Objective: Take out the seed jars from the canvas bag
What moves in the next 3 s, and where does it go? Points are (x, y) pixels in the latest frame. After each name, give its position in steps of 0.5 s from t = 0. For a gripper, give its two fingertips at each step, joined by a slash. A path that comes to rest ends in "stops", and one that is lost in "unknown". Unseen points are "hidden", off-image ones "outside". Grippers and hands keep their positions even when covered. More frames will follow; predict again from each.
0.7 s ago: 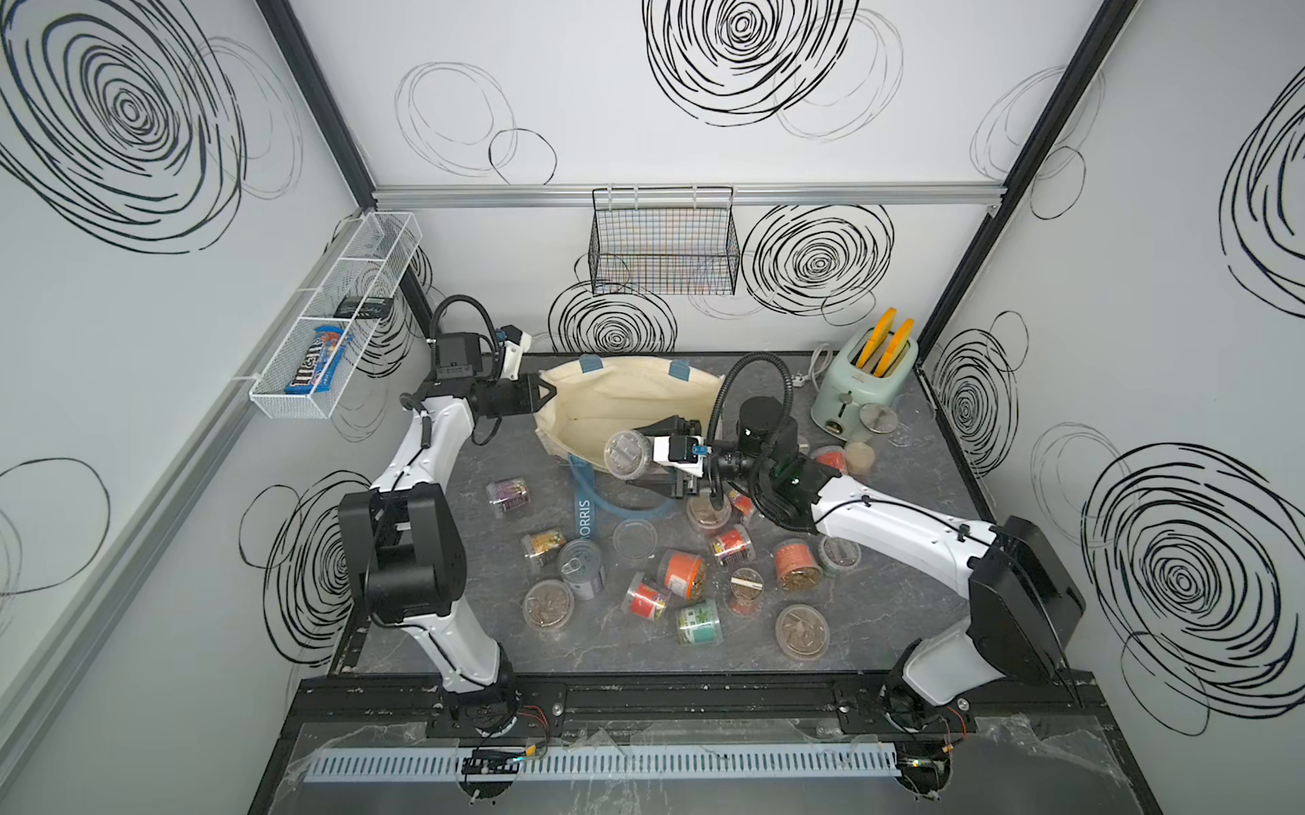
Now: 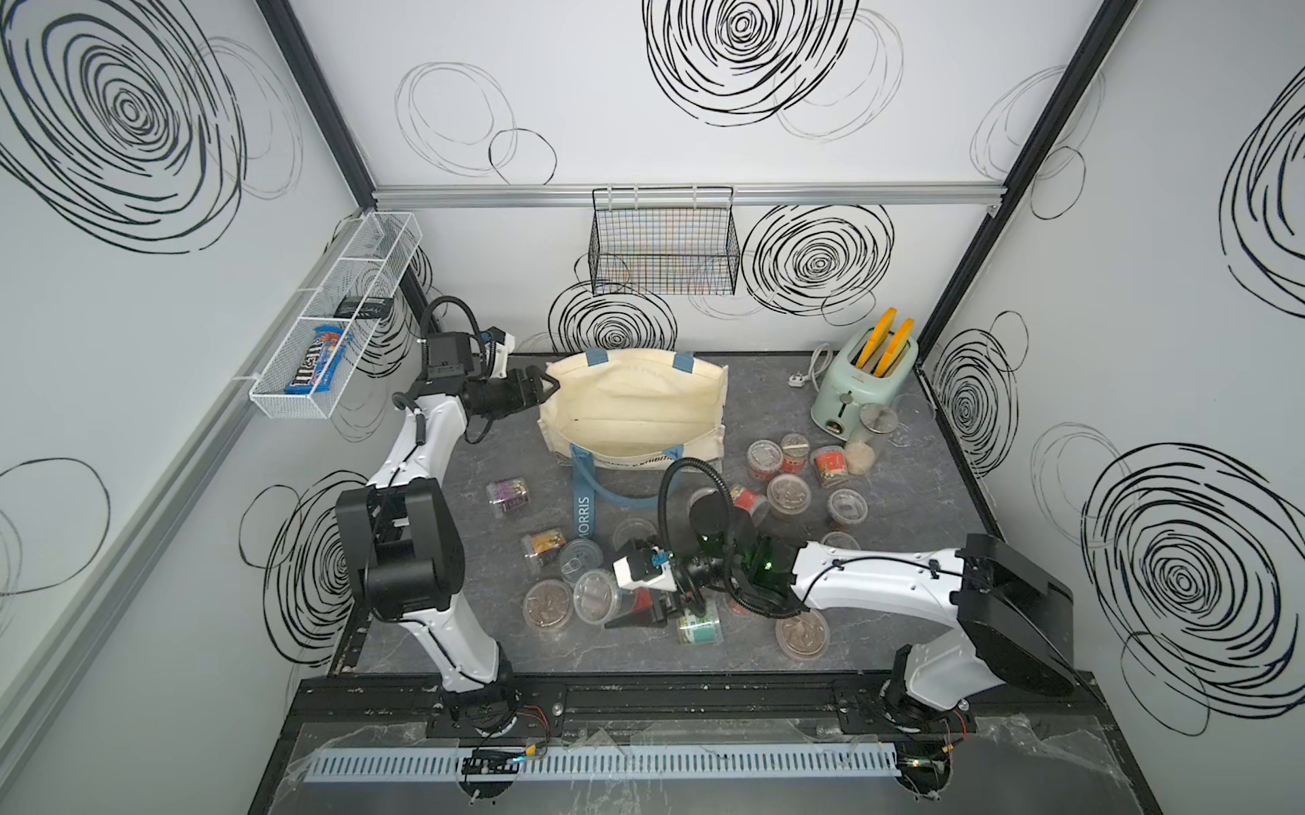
clear seed jar with green label: (600, 597) (596, 622) (591, 636) (587, 634) (590, 636) (594, 645) (595, 650)
robot's left gripper: (531, 392)/(558, 382) (499, 396)/(535, 390) (477, 419)/(523, 421) (469, 443)/(517, 445) (482, 463)/(528, 468) (499, 465)/(545, 469) (514, 467)/(561, 474)
robot's right gripper: (606, 625)/(595, 575) (602, 671)/(591, 624) (592, 667)/(583, 621) (594, 663)/(585, 609) (616, 579)/(623, 512) (786, 454)/(834, 427) (856, 482)/(909, 485)

